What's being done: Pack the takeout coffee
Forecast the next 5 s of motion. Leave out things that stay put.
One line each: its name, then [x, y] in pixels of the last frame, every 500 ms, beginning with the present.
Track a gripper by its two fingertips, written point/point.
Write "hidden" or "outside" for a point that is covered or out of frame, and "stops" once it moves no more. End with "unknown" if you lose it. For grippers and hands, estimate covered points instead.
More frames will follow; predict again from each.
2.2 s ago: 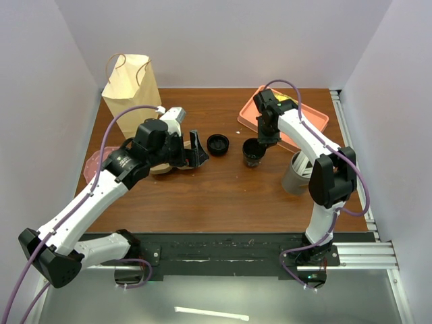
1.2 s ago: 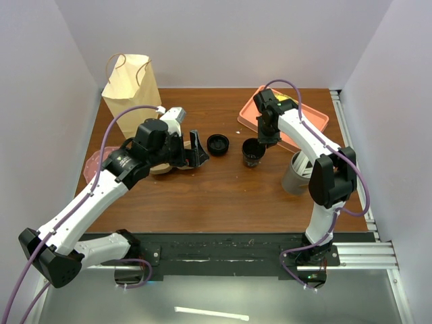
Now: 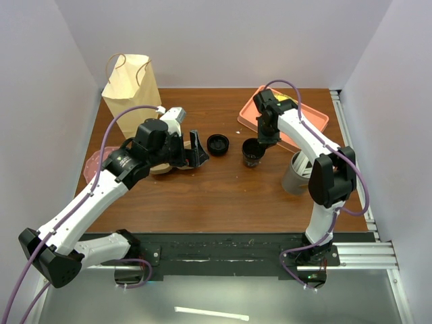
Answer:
dark translucent cup: [254, 152] [254, 150] [260, 151] [274, 159] [274, 159] [266, 154] [254, 151] stops
dark translucent cup: [254, 153] [254, 151] [261, 152] [275, 159] [275, 160] [267, 156] [254, 153] stops
robot's left gripper: [187, 154]/[208, 156] [187, 154]/[208, 156] [187, 154]/[208, 157] [187, 154]/[208, 157] [187, 155]/[208, 157] [186, 154]/[207, 156] [190, 148]/[212, 150] [199, 150]/[220, 151] [202, 147]/[222, 149] stops
robot's right gripper: [265, 147]/[267, 147] [266, 147]/[266, 147] [266, 142]/[266, 142] [268, 143]/[272, 143] [261, 154]/[274, 151] [276, 151]/[278, 151] [262, 144]/[263, 143] [262, 150]/[265, 151] [265, 150]/[267, 150] stops

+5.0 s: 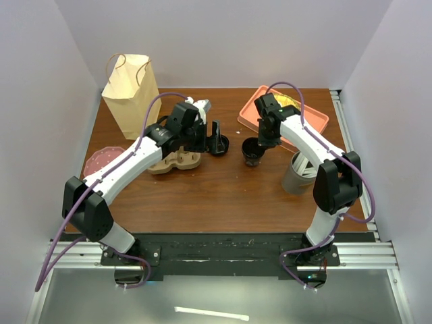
robot's left gripper: [203, 148]/[223, 149] [206, 151]/[224, 153] [206, 152]/[224, 153] [206, 152]/[224, 153] [206, 152]/[224, 153] [206, 152]/[224, 153] [206, 152]/[224, 153] [206, 152]/[224, 153] [207, 153]/[224, 154] [186, 151]/[203, 150] [184, 150]/[201, 149]
robot's right gripper: [265, 148]/[266, 148] [263, 150]/[264, 150] [262, 146]/[264, 146] [262, 146]/[265, 146] [263, 146]/[264, 147] [263, 147]/[263, 147] [262, 146]/[262, 146] [261, 144]/[261, 144] [260, 143]/[262, 143] [239, 142]/[244, 141] [239, 147]/[242, 147]

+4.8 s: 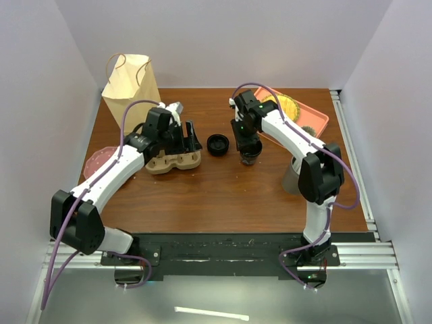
robot's right gripper: [238, 149]/[242, 148] [239, 148]/[242, 147] [240, 148]/[241, 148] [240, 148]/[240, 148] [244, 147]/[244, 147] [246, 144]/[246, 144] [244, 146]/[244, 146] [244, 146]/[245, 146] [244, 147]/[245, 147] [245, 147]/[245, 147] [247, 141]/[247, 141]

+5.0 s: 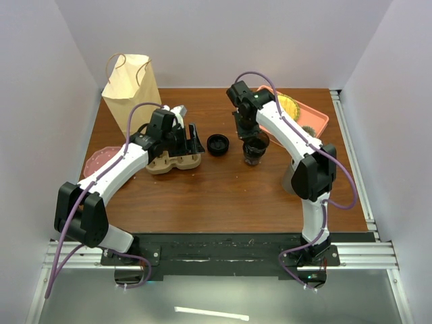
dark translucent cup: [256, 144] [251, 137] [234, 166] [224, 186] [222, 189] stops
robot's left gripper: [188, 152]/[203, 150] [182, 135]/[199, 133] [147, 128]/[167, 122] [138, 130]/[159, 122] [143, 130]/[163, 123] [161, 142]/[179, 137] [164, 140]/[182, 135] stops
robot's right gripper: [247, 141]/[247, 141] [245, 127]/[245, 127] [221, 168]/[221, 168] [213, 189]/[213, 189] [199, 179]/[205, 177] [222, 139]/[229, 137] [209, 150]/[215, 145] [209, 148]/[214, 142] [209, 146]/[214, 142] [209, 147]/[214, 143] [211, 147]/[213, 146]

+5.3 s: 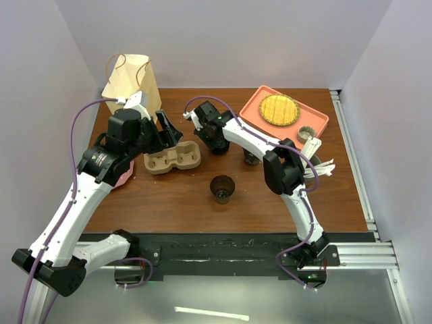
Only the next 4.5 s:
black cup lid: [219, 142] [217, 137] [216, 148] [214, 169] [209, 173] [207, 173] [210, 173] [213, 162] [217, 162] [221, 177]
robot's left gripper: [162, 139]/[181, 134] [156, 149]/[175, 151] [172, 147]/[185, 167] [194, 151]/[198, 176] [202, 159]/[202, 183] [204, 163]/[204, 182] [205, 168]/[205, 175] [205, 160]/[207, 164] [211, 157]/[213, 158] [213, 184]/[215, 183]
robot's right gripper: [211, 147]/[213, 145] [210, 134]/[212, 132] [210, 154]/[211, 153] [212, 180]/[212, 179] [204, 176]/[204, 176] [203, 175]/[203, 175] [201, 173]/[202, 172] [204, 135]/[216, 132] [220, 154]/[234, 151] [230, 165]/[246, 165]

